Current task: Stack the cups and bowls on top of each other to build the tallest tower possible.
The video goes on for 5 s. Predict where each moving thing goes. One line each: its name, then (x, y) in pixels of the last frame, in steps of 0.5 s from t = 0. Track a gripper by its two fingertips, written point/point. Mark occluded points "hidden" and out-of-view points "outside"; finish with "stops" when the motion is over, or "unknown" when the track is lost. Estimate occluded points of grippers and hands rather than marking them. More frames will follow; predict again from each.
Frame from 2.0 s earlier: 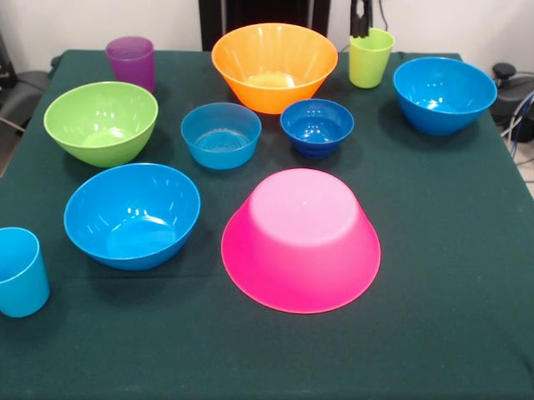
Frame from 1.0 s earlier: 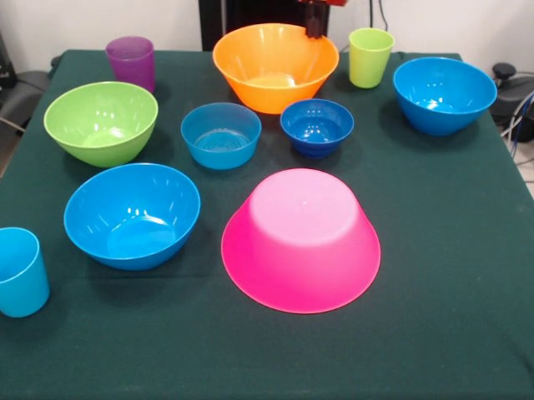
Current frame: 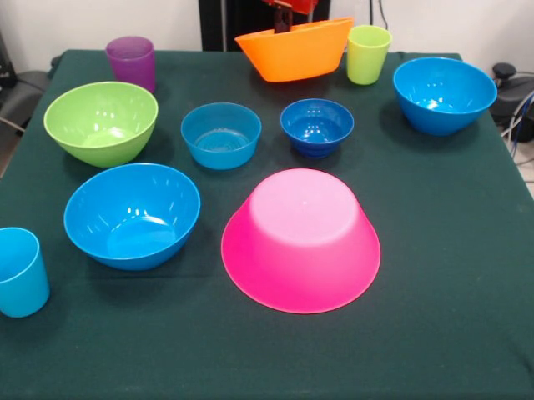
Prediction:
orange bowl: (296, 51) (297, 48) (297, 48) (303, 53) (311, 56) stops
green cup: (367, 54) (367, 54) (367, 54) (378, 53) (406, 54) stops
gripper: (283, 39)/(283, 39) (280, 39)/(280, 39) (278, 40)/(278, 40) (277, 39)/(277, 39) (280, 36)/(280, 36) (284, 36)/(284, 36) (284, 35)/(284, 35) (273, 33)/(273, 33) (264, 26)/(264, 26) (268, 23)/(268, 23) (280, 26)/(280, 26)

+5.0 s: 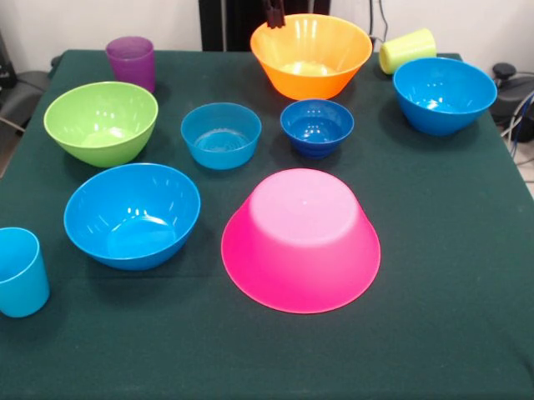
gripper: (280, 26)/(280, 26) (290, 30)/(290, 30) (292, 31)/(292, 31) (285, 30)/(285, 30) (301, 28)/(277, 32) (296, 25)/(272, 29) (286, 24)/(262, 27) (277, 23)/(253, 26) (280, 27)/(256, 31) (280, 37)/(257, 42) (278, 39)/(255, 45)

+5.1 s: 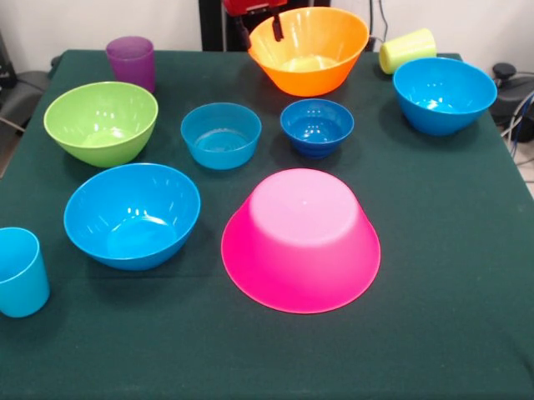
orange bowl: (309, 50) (311, 51) (313, 53) (313, 53) (313, 53) (313, 53) (315, 52) (323, 51) (322, 51) (312, 49) (294, 44)
gripper: (278, 39)/(255, 45) (278, 39)/(254, 44) (270, 36)/(247, 41) (275, 37)/(252, 42) (281, 43)/(258, 49) (283, 49)/(261, 55) (286, 50)/(264, 57) (275, 54)/(275, 54) (275, 53)/(275, 53) (262, 44)/(262, 44) (241, 24)/(241, 24)

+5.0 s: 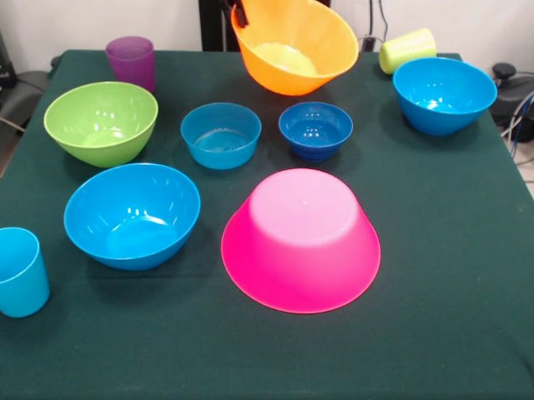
orange bowl: (294, 44) (294, 41) (301, 32) (310, 18) (326, 12) (347, 14) (357, 23) (367, 31) (370, 38) (358, 61) (368, 81)
gripper: (241, 24)/(241, 24) (242, 22)/(242, 22) (251, 11)/(251, 11) outside outside (294, 4)/(294, 4) (300, 14)/(300, 14) (305, 20)/(305, 20) (302, 29)/(302, 29) (287, 52)/(287, 52) (298, 76)/(298, 76)

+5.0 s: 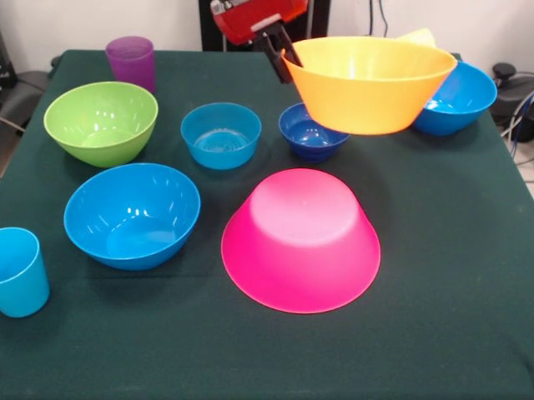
orange bowl: (369, 82) (380, 95) (378, 108) (372, 116) (363, 116) (350, 113) (347, 120) (342, 130) (327, 137) (322, 139) (315, 143)
gripper: (298, 76)/(298, 76) (307, 90)/(307, 90) (304, 106)/(304, 106) (300, 116)/(300, 116) (288, 117)/(288, 117) (280, 110)/(280, 110) (276, 116)/(276, 116) (271, 126)/(271, 126) (255, 130)/(255, 130) (250, 131)/(250, 131) (244, 134)/(244, 134)

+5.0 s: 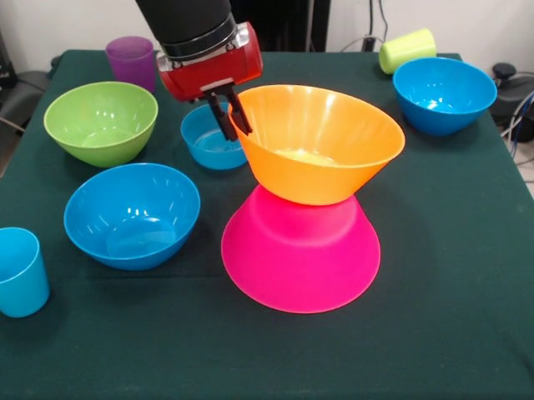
orange bowl: (315, 143) (314, 143) (319, 143) (335, 144) (337, 143) (340, 144) (340, 147) (337, 146) (337, 146) (338, 148) (344, 148)
gripper: (244, 134)/(244, 134) (241, 139)/(241, 139) (247, 141)/(247, 141) (261, 146)/(261, 146) (264, 152)/(264, 152) (268, 157)/(268, 157) (270, 158)/(270, 158) (267, 154)/(267, 154) (266, 152)/(266, 152) (268, 156)/(268, 156) (272, 160)/(272, 160)

